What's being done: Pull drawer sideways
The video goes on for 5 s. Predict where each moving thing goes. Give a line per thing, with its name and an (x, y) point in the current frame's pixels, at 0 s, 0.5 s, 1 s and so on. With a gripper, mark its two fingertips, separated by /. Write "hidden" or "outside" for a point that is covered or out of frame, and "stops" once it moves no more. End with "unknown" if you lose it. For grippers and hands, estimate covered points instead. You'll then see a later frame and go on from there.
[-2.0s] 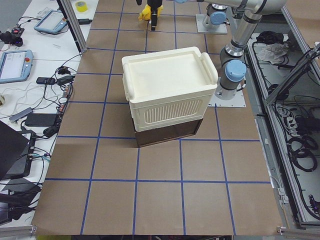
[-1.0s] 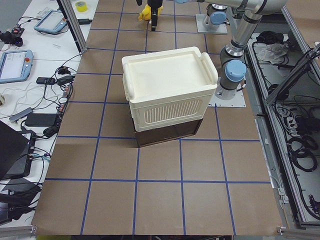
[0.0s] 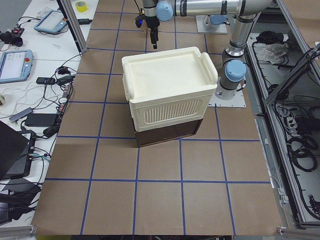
black two-finger gripper: (155, 49)/(154, 46) (153, 66)/(152, 63) (152, 74)/(151, 71) (151, 81)/(151, 78) (151, 86)/(150, 83) (151, 87)/(150, 84) (151, 89)/(150, 86) (151, 87)/(150, 84) (151, 84)/(151, 82) (152, 82)/(151, 80) (152, 80)/(152, 78)

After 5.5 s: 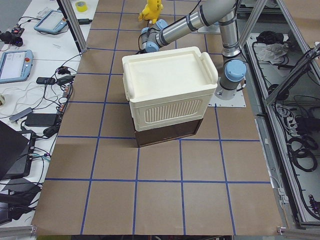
black two-finger gripper: (153, 79)/(152, 76) (152, 78)/(152, 75) (152, 77)/(151, 75) (151, 76)/(151, 74) (151, 75)/(151, 73) (151, 75)/(151, 72) (152, 70)/(151, 67) (153, 58)/(152, 55) (153, 46)/(153, 43) (154, 37)/(154, 34) (154, 33)/(155, 31)

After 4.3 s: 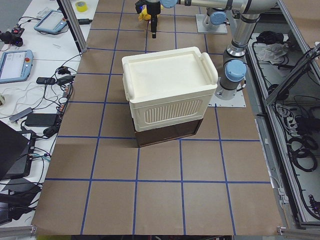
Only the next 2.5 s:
black two-finger gripper: (154, 38)/(154, 35) (154, 34)/(154, 32) (154, 31)/(155, 28) (155, 30)/(156, 27) (156, 31)/(157, 28) (158, 32)/(158, 29)

